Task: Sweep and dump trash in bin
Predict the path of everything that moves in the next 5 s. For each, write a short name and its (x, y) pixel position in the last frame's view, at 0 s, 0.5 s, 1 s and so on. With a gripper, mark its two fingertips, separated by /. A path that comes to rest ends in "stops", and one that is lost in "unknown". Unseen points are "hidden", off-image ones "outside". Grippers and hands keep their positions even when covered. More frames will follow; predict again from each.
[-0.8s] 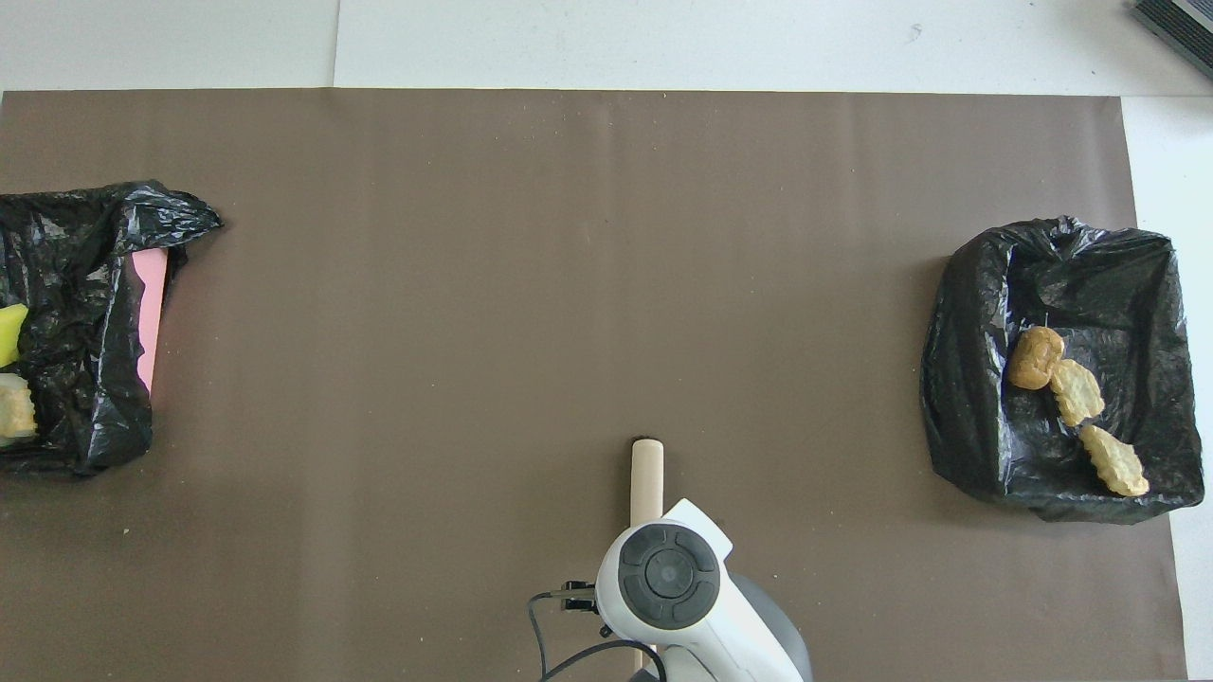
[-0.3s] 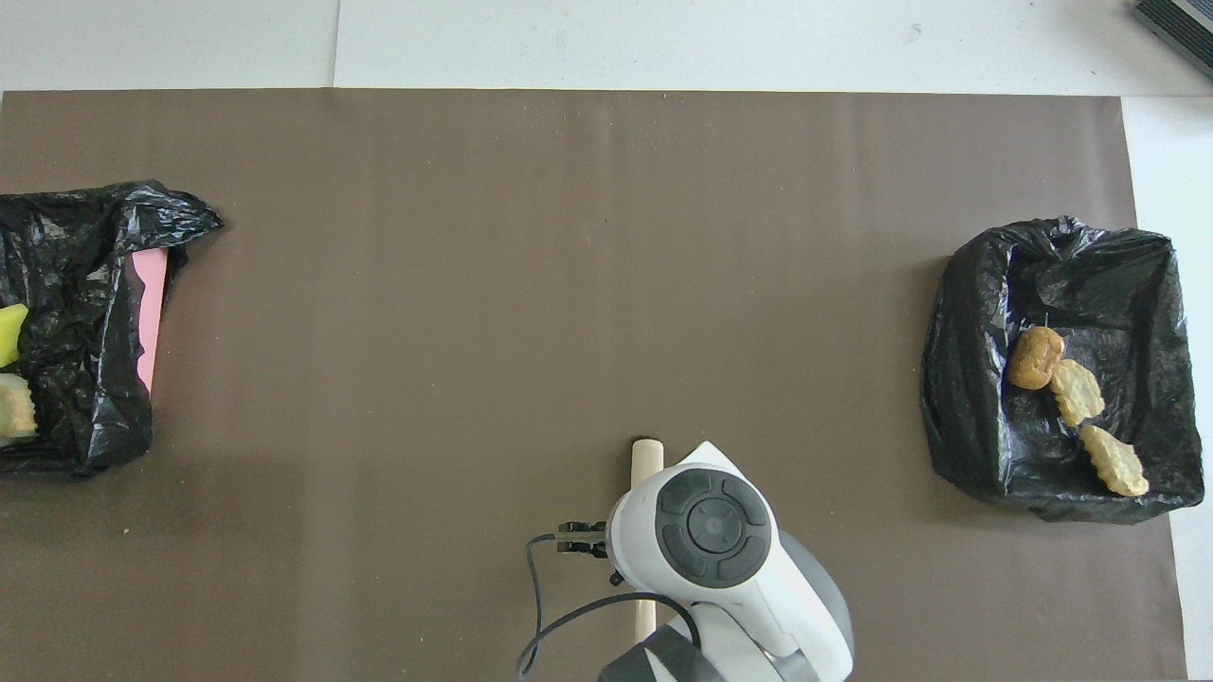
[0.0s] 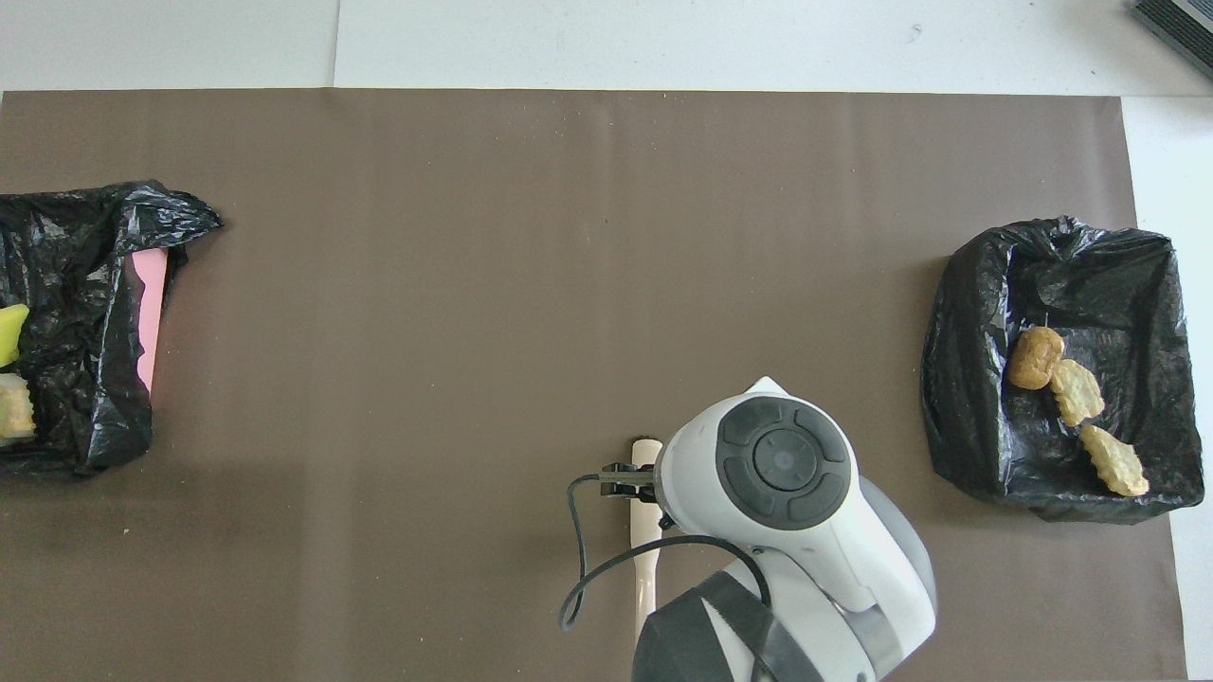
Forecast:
pale pink dustpan: hidden (4, 375) (124, 330) (307, 273) (470, 256) (574, 258) (631, 267) (647, 274) stops
robot's left gripper: outside outside outside (248, 353)/(223, 341) (498, 343)/(473, 340) (605, 339)/(580, 338) (647, 349)/(624, 347) (668, 341)/(598, 337) (535, 323)/(455, 324) (326, 348)/(230, 343) (124, 367)/(7, 356)
robot's right gripper: (721, 488)/(637, 482) (851, 423)/(762, 417) (1016, 364)/(920, 355) (1180, 347)/(1070, 348) (1194, 332)/(1082, 333) (1199, 338)/(1087, 342) (1208, 339)/(1095, 342) (1210, 342)/(1097, 346) (1208, 344)/(1096, 348) stops

